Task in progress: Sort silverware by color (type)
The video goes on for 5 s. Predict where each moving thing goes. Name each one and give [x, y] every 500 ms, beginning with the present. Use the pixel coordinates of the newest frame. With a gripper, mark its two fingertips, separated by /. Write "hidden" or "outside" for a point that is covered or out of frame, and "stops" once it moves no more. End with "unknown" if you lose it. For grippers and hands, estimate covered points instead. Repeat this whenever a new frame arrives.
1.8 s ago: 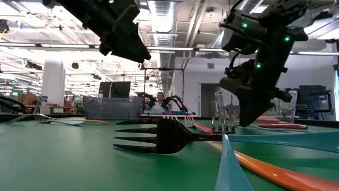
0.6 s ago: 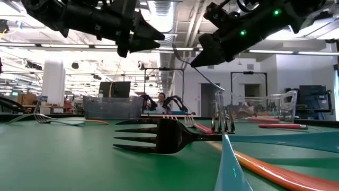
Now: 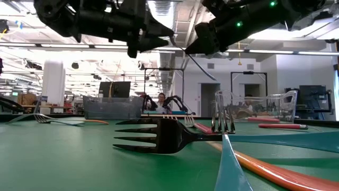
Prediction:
blue-handled silver fork: [192, 58] [194, 58] [168, 69] [136, 83] [115, 99] [111, 113] stops
robot's left gripper: [169, 43]/[174, 34] [176, 43]/[178, 41] [153, 47]/[153, 47] [127, 61]/[127, 61] [117, 89]/[117, 90] [116, 73]/[114, 79] [141, 55]/[143, 54] [149, 44]/[148, 39] [136, 69]/[137, 65] [152, 93]/[155, 92] [166, 88]/[170, 87]
robot's right gripper: [186, 52]/[186, 52] [186, 52]/[186, 52] [190, 52]/[192, 52] [190, 53]/[192, 53] [190, 55]/[193, 56] [191, 57]/[193, 58] [211, 62]/[213, 64] [236, 64]/[237, 66] [244, 72]/[246, 77] [298, 93]/[299, 99] outside

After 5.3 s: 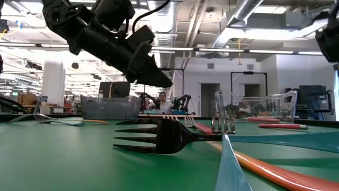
orange-handled knife: hidden hidden hidden [267, 59] [231, 38] [208, 20] [204, 14] [194, 25] [159, 38] [56, 19] [4, 8]
robot's left gripper: [168, 86]/[172, 85] [168, 86]/[171, 85] [168, 86]/[172, 85] [179, 68]/[181, 64] [198, 32]/[199, 26] [205, 31]/[206, 25] [207, 18]/[205, 10] [207, 10]/[206, 7] [169, 57]/[169, 57] [37, 28]/[37, 26] outside
robot's right gripper: outside outside outside [257, 45]/[257, 45] [222, 33]/[222, 33] outside outside outside [213, 8]/[216, 12] [218, 33]/[222, 35] [219, 37]/[223, 39]

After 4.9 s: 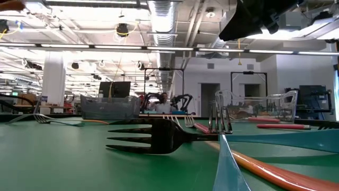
robot's left gripper: outside outside outside outside outside outside outside outside/[3, 49] [75, 59]/[80, 58] [137, 51]/[139, 45] [147, 42]/[150, 37]
robot's right gripper: [219, 36]/[223, 38] [216, 42]/[220, 44] [215, 44]/[219, 46] [215, 44]/[219, 46] [215, 44]/[219, 46] [216, 45]/[220, 47] [216, 45]/[220, 48] [218, 47]/[222, 49] [238, 27]/[239, 32] [268, 70]/[271, 72] [281, 99]/[286, 97]

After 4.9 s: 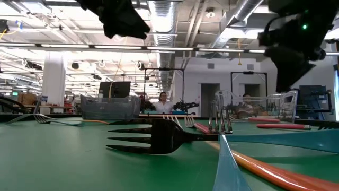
pink-handled knife: [297, 127] [297, 127] [292, 123] [286, 118] [281, 113] [267, 93] [258, 95] [256, 114] [256, 118] stops
robot's left gripper: [146, 37]/[149, 31] [146, 46]/[148, 40] [140, 54]/[142, 49] [136, 59]/[137, 55] [134, 59]/[138, 58] [126, 69]/[130, 69] [123, 71]/[127, 71] [121, 70]/[126, 71] [124, 61]/[128, 60] [135, 63]/[138, 59] [136, 35]/[140, 30]
robot's right gripper: [279, 93]/[283, 91] [297, 125]/[299, 119] [299, 136]/[299, 134] [281, 131]/[281, 130] [274, 117]/[273, 115] [260, 90]/[260, 88] [257, 95]/[257, 92] [252, 101]/[257, 94] [254, 76]/[261, 82] [332, 96]/[336, 104] outside

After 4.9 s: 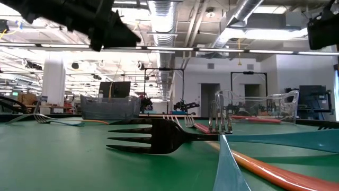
blue-handled dark fork: hidden hidden hidden hidden [337, 129] [337, 129] [337, 129] [337, 136] [306, 124] [254, 93] [202, 57]
blue-handled dark fork: [335, 127] [335, 127] [334, 127] [329, 127] [329, 127] [327, 127] [326, 127] [325, 126] [307, 129] [286, 131] [280, 132]
blue-handled fork with black head: [221, 138] [221, 138] [221, 138] [219, 138] [219, 138] [219, 138] [219, 138] [217, 138] [195, 139] [172, 141] [168, 142]
light-blue-handled silver fork: [225, 147] [225, 147] [225, 147] [224, 147] [224, 147] [224, 147] [224, 147] [223, 147] [218, 149] [214, 150] [213, 150]
robot's left gripper: [136, 44]/[140, 40] [129, 51]/[134, 47] [128, 53]/[132, 50] [128, 53]/[132, 50] [127, 58]/[132, 56] [129, 54]/[134, 52] [130, 54]/[134, 51] [128, 57]/[133, 54] [128, 56]/[133, 54] [130, 56]/[135, 53] [166, 43]/[169, 36]
robot's right gripper: outside outside outside outside [330, 120]/[338, 128] [328, 122]/[328, 123] [326, 106]/[328, 113] [338, 129]/[338, 134] [314, 106]/[314, 106] [275, 49]/[275, 49] [236, 17]/[236, 17]

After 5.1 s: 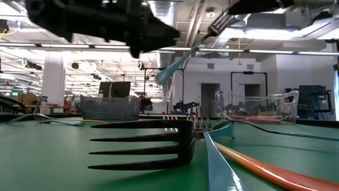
blue-handled dark fork: [192, 50] [185, 47] [190, 53] [174, 45] [150, 67] [125, 90] [106, 109] [107, 112] stops
blue-handled dark fork: [280, 132] [280, 132] [280, 132] [280, 132] [280, 132] [280, 132] [280, 132] [280, 132] [279, 131] [277, 130] [279, 123]
robot's left gripper: [177, 41]/[180, 34] [200, 52]/[201, 47] [180, 46]/[180, 40] [182, 60]/[182, 54] [142, 63]/[142, 63] [102, 83]/[102, 83] [105, 83]/[105, 85] [116, 78]/[118, 81] [146, 69]/[148, 67] [145, 63]/[147, 61] [146, 62]/[149, 58]
robot's right gripper: [229, 11]/[229, 11] [219, 10]/[219, 10] [223, 15]/[223, 15] [210, 14]/[210, 14] [207, 23]/[209, 26] [208, 35]/[211, 39] [214, 40]/[216, 45] [240, 68]/[242, 73] [263, 87]/[261, 96] [259, 144]/[259, 140] [250, 111]/[251, 111]

